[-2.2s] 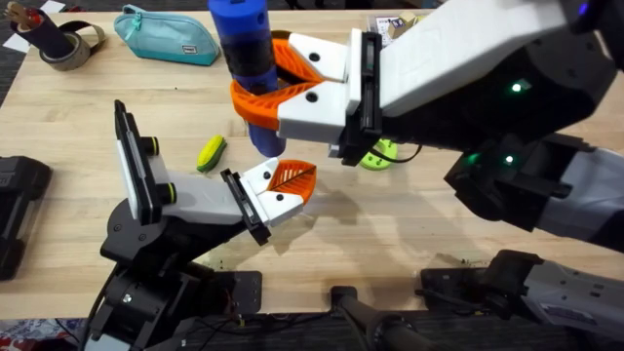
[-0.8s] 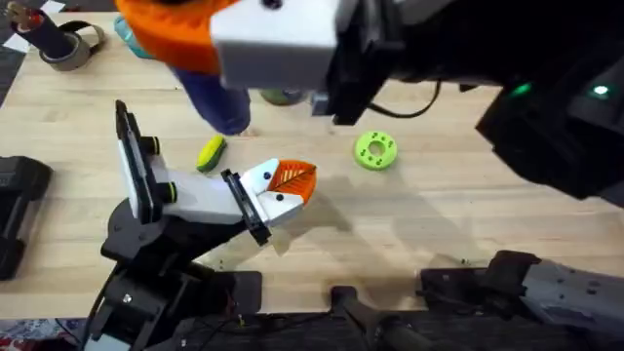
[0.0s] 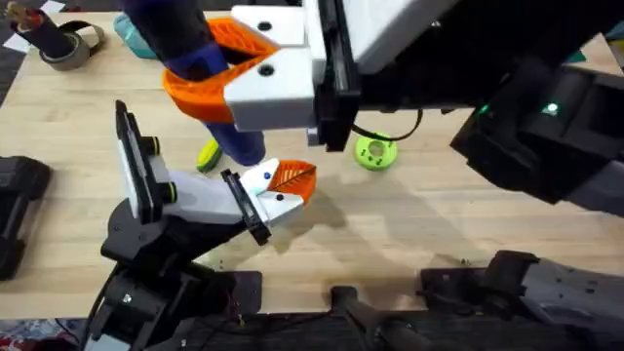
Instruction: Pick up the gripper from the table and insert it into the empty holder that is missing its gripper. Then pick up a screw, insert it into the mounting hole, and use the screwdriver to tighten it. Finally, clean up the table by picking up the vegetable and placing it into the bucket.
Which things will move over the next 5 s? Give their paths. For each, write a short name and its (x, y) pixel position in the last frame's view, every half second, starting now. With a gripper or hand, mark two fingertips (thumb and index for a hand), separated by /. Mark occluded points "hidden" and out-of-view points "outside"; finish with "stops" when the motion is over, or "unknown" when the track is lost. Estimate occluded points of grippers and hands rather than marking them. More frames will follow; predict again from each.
blue electric screwdriver: (193, 57) (200, 70) (205, 75) (207, 72) (212, 79) (216, 84) (216, 86) (217, 86) (219, 84) stops
robot's right gripper: (170, 71)/(170, 70) (186, 92)/(186, 92) (191, 96)/(191, 96) (193, 92)/(193, 92) (197, 97)/(198, 97) (201, 102)/(201, 102) (202, 104)/(202, 104) (203, 105)/(203, 104) (203, 105)/(203, 105) (207, 100)/(207, 100) (207, 98)/(207, 98)

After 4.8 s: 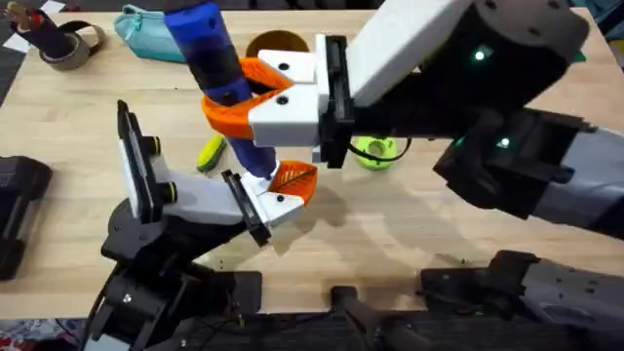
blue electric screwdriver: (221, 79) (220, 83) (219, 88) (218, 89) (216, 86) (219, 79) (226, 74) (227, 77) (228, 86) (229, 95) (225, 109)
robot's right gripper: (207, 97)/(207, 97) (208, 100)/(208, 100) (206, 107)/(206, 107) (203, 110)/(203, 110) (202, 105)/(202, 105) (202, 101)/(202, 101) (212, 94)/(212, 94) (210, 90)/(210, 89) (210, 98)/(210, 98) (210, 100)/(210, 100) (211, 128)/(211, 128)

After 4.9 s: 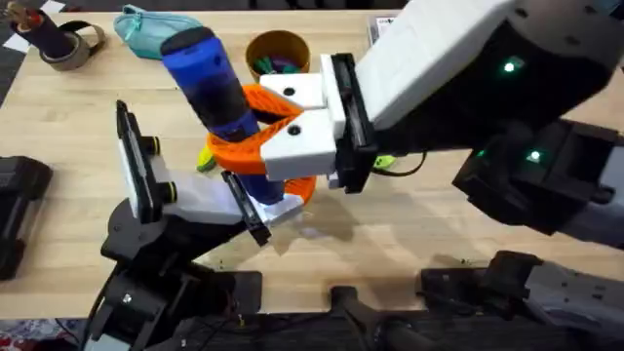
blue electric screwdriver: (226, 113) (220, 93) (217, 91) (218, 87) (219, 85) (216, 78) (220, 85) stops
robot's right gripper: (212, 131)/(212, 131) (210, 115)/(210, 115) (204, 110)/(204, 109) (206, 106)/(206, 106) (206, 104)/(206, 104) (203, 96)/(203, 96) (207, 103)/(207, 103) stops

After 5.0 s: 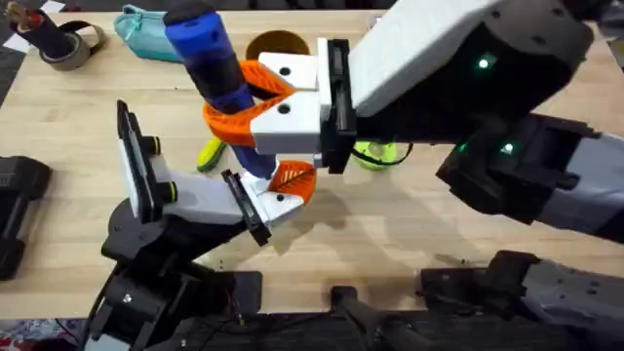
blue electric screwdriver: (221, 85) (220, 82) (215, 66) (214, 68) (215, 69) (215, 71) (214, 77) (209, 79) (210, 82) (209, 77) (210, 75)
robot's right gripper: (209, 104)/(209, 104) (208, 99)/(208, 99) (201, 82)/(201, 82) (198, 79)/(198, 79) (205, 92)/(205, 92) (199, 81)/(199, 81) (201, 94)/(201, 94) (196, 101)/(196, 101) (195, 100)/(195, 100) (195, 99)/(195, 99) (197, 95)/(197, 95)

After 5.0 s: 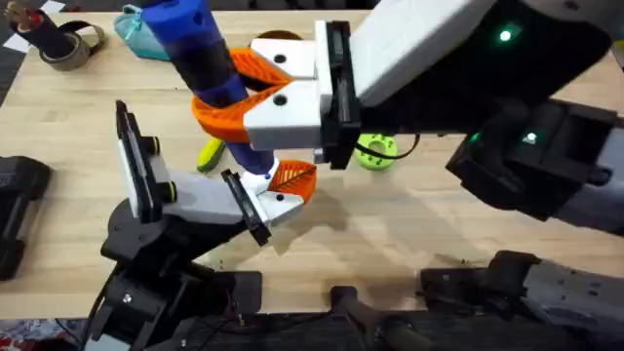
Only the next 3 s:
blue electric screwdriver: (210, 75) (202, 59) (174, 10) (180, 21) (189, 25) (244, 38) (330, 27)
human hand: outside outside outside outside outside (287, 273)/(269, 240) (359, 94)/(322, 62)
robot's right gripper: (197, 95)/(197, 95) (186, 77)/(186, 77) outside (141, 2)/(141, 2) stops

